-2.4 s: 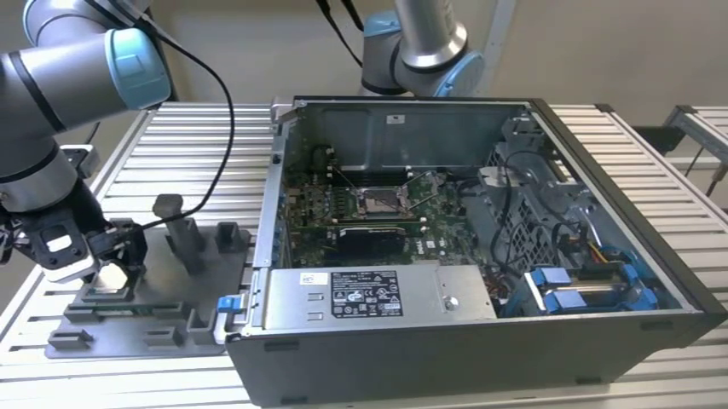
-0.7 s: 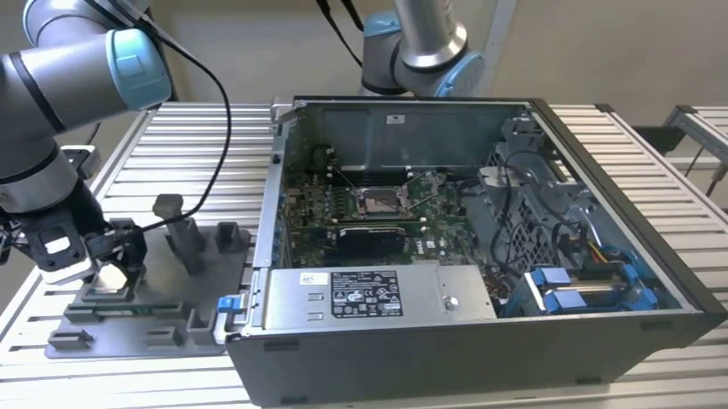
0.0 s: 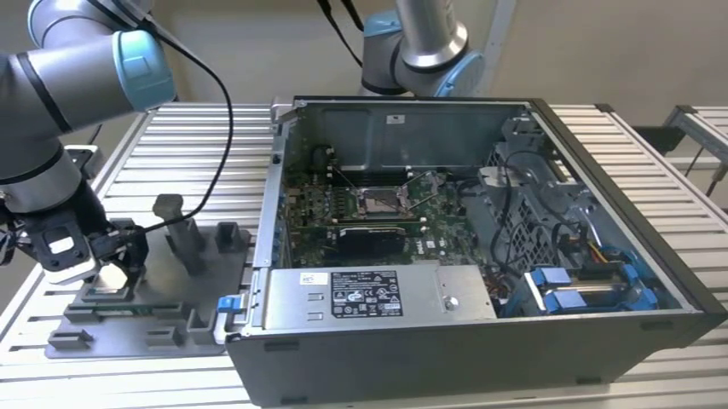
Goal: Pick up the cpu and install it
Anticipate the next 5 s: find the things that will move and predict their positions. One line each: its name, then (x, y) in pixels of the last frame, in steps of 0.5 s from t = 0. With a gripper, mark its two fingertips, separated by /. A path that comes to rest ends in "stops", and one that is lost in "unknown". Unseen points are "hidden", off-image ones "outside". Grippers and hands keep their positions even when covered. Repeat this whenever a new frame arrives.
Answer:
gripper: (139, 274)/(74, 275) (139, 274)/(73, 275) (139, 274)/(73, 275) (139, 274)/(73, 275) (139, 273)/(72, 275) (139, 274)/(72, 275) (139, 274)/(72, 275) (109, 280)/(109, 280) stops

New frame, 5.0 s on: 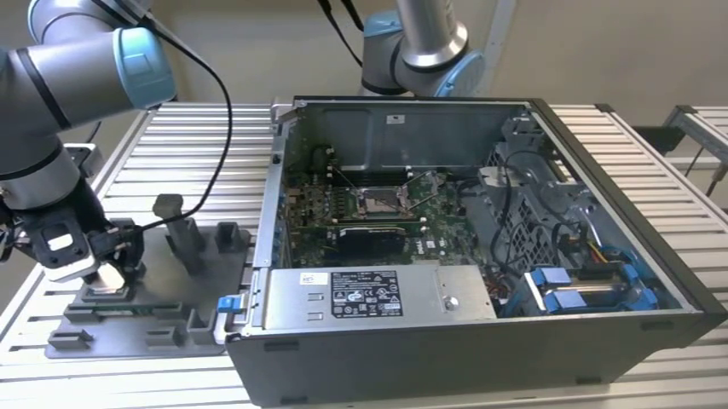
square silver CPU: (109, 276) (104, 271) (99, 265) (92, 258) (85, 250) (77, 241) (68, 233) (59, 223) (50, 211) (38, 198) (26, 181)
gripper: (108, 279)/(108, 279) (104, 275)/(104, 275) (99, 269)/(99, 269) (93, 262)/(93, 262) (88, 254)/(88, 254) (80, 245)/(80, 245) (74, 235)/(74, 235) (66, 223)/(66, 223) (57, 210)/(57, 210) (46, 195)/(46, 195) (35, 179)/(35, 179)

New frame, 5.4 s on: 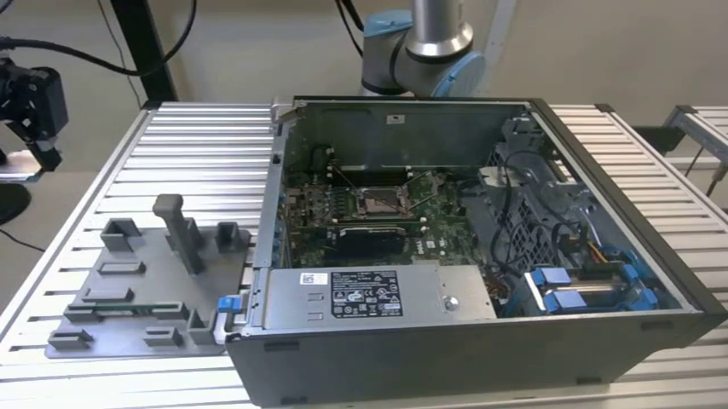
square silver CPU: (16, 166) (13, 160) (9, 155) (6, 149) (3, 143) (6, 140) (18, 140) (33, 140) (48, 139) (71, 139) (89, 138)
gripper: (26, 166)/(26, 166) (15, 151)/(15, 151) (10, 143)/(10, 143) (9, 141)/(9, 141) (8, 141)/(8, 141) (16, 141)/(16, 141) (30, 140)/(30, 140) (45, 140)/(45, 140) (62, 140)/(62, 140) (80, 139)/(80, 139) (98, 139)/(98, 139)

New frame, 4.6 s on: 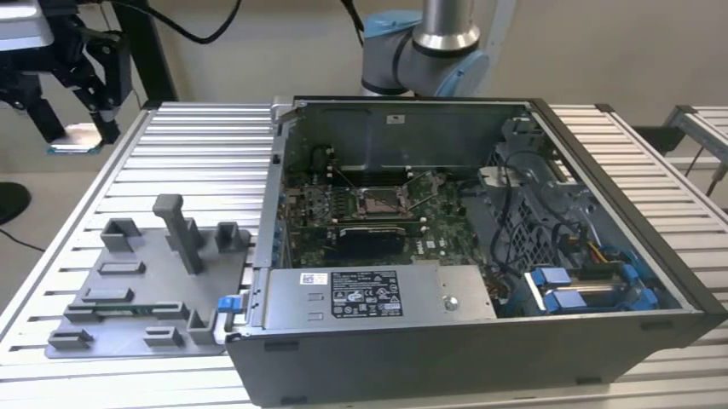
square silver CPU: (76, 139) (92, 138) (110, 137) (131, 137) (154, 136) (177, 135) (198, 134) (217, 133) (235, 132) (253, 131) (272, 130)
gripper: (83, 139)/(83, 139) (101, 139)/(101, 139) (120, 138)/(120, 138) (139, 138)/(139, 138) (163, 137)/(163, 137) (187, 136)/(187, 136) (207, 136)/(207, 136) (224, 135)/(224, 135) (241, 135)/(241, 135) (258, 134)/(258, 134) (276, 134)/(276, 134)

